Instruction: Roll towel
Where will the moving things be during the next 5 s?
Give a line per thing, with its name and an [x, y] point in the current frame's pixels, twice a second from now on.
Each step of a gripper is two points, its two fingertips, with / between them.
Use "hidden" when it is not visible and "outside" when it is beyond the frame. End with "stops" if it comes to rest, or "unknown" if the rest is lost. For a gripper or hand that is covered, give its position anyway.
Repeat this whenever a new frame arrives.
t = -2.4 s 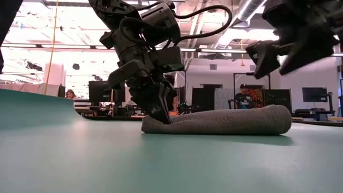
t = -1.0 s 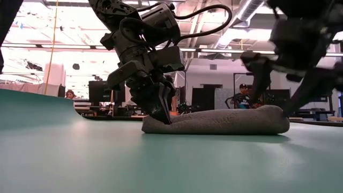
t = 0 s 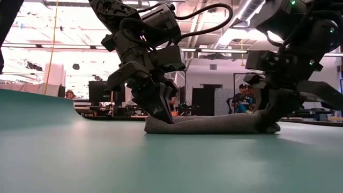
gray towel: [213, 124] [233, 123] [252, 122] [252, 122] [251, 122] [251, 122] [252, 122] [254, 119] [257, 116] [266, 117] [265, 118]
robot's left gripper: [152, 144]/[152, 144] [150, 134]/[150, 134] [147, 133]/[147, 133] [193, 78]/[193, 78] [201, 84]/[201, 84] [197, 109]/[197, 109] [195, 113]/[195, 113] [188, 139]/[188, 139] [184, 141]/[184, 141] [180, 142]/[180, 142] [189, 94]/[189, 94]
robot's right gripper: [268, 140]/[263, 137] [298, 124]/[291, 125] [304, 111]/[299, 116] [302, 112]/[297, 117] [302, 112]/[297, 117] [301, 113]/[296, 118] [301, 113]/[296, 118] [309, 104]/[304, 110] [291, 94]/[291, 101] [302, 105]/[304, 111] [303, 108]/[305, 113]

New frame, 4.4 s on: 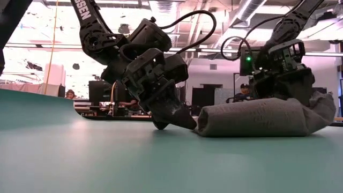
gray towel: [266, 117] [265, 118] [257, 118] [243, 117] [227, 116] [226, 117] [226, 117] [226, 117] [225, 118] [223, 117] [220, 116]
robot's left gripper: [180, 142]/[180, 142] [189, 107]/[189, 107] [222, 66]/[222, 66] [210, 77]/[210, 77] [201, 106]/[201, 106] [190, 107]/[190, 107] [184, 105]/[184, 105] [192, 100]/[192, 100] [188, 126]/[188, 126] [168, 140]/[168, 140] [169, 141]/[169, 141]
robot's right gripper: [302, 102]/[303, 108] [303, 108]/[304, 113] [294, 106]/[296, 111] [282, 111]/[284, 117] [261, 102]/[262, 108] [260, 103]/[261, 110] [260, 104]/[261, 110] [261, 105]/[262, 111] [262, 107]/[262, 113] [257, 106]/[259, 111] [253, 109]/[256, 114]

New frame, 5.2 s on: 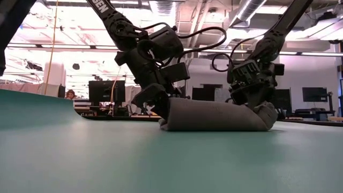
gray towel: [218, 116] [216, 116] [214, 116] [214, 117] [216, 120] [213, 120] [210, 120] [208, 119] stops
robot's left gripper: [169, 142]/[169, 142] [168, 137]/[168, 137] [183, 75]/[183, 75] [196, 100]/[196, 100] [181, 114]/[181, 114] [163, 131]/[163, 131] [162, 133]/[162, 133] [160, 134]/[160, 134] stops
robot's right gripper: [251, 110]/[254, 115] [255, 121]/[258, 125] [253, 123]/[255, 127] [253, 124]/[255, 128] [253, 124]/[256, 128] [247, 120]/[253, 130] [245, 106]/[247, 114] [252, 80]/[243, 86] [256, 111]/[237, 107] [255, 138]/[238, 132] [252, 125]/[248, 124]

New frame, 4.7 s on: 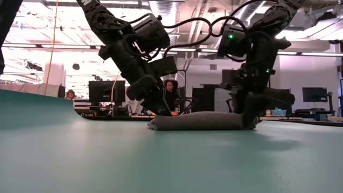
gray towel: [203, 121] [209, 120] [211, 118] [206, 117] [201, 117] [201, 117] [207, 116] [200, 117] [191, 115] [183, 112] [183, 113]
robot's left gripper: [159, 135]/[159, 135] [163, 133]/[163, 133] [157, 130]/[157, 130] [149, 126]/[149, 126] [151, 102]/[151, 102] [173, 100]/[173, 100] [167, 127]/[167, 127] [161, 127]/[161, 127] [160, 127]/[160, 127] [161, 74]/[161, 74] [173, 76]/[173, 76]
robot's right gripper: [252, 138]/[242, 134] [254, 116]/[250, 116] [250, 103]/[248, 107] [243, 111]/[243, 115] [238, 113]/[238, 117] [237, 113]/[237, 117] [242, 102]/[242, 106] [233, 106]/[234, 110] [214, 113]/[216, 116] [217, 117]/[220, 120] [217, 118]/[219, 121]

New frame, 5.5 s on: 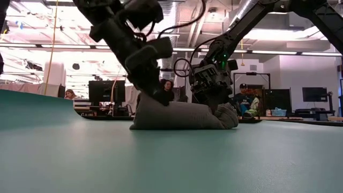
gray towel: [182, 114] [183, 117] [183, 118] [183, 117] [183, 117] [184, 118] [184, 119] stops
robot's left gripper: [168, 101]/[168, 101] [152, 120]/[152, 120] [145, 130]/[145, 130] [145, 130]/[145, 130] [146, 130]/[146, 130] [146, 128]/[146, 128] [169, 62]/[169, 62] [165, 103]/[165, 103] [154, 125]/[154, 125] [148, 128]/[148, 128] [148, 129]/[148, 129]
robot's right gripper: [216, 118]/[219, 121] [217, 119]/[219, 122] [211, 112]/[216, 118] [194, 78]/[194, 81] [196, 96]/[196, 96] [204, 130]/[204, 130] [209, 135]/[209, 135] stops

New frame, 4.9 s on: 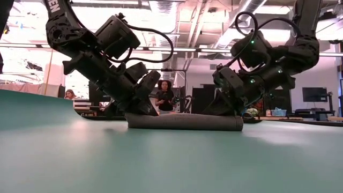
robot's left gripper: [148, 130]/[148, 130] [150, 122]/[150, 122] [149, 104]/[149, 104] [154, 78]/[154, 78] [142, 18]/[142, 18] [117, 38]/[117, 38] [111, 46]/[111, 46] [105, 56]/[105, 56] [100, 24]/[100, 24] [84, 48]/[84, 48] [81, 47]/[81, 47]
robot's right gripper: [209, 136]/[209, 136] [206, 132]/[206, 132] [203, 122]/[203, 122] [203, 100]/[203, 101] [227, 15]/[226, 17] [261, 26]/[260, 27] [268, 52]/[267, 54] [265, 56]/[265, 58] stops

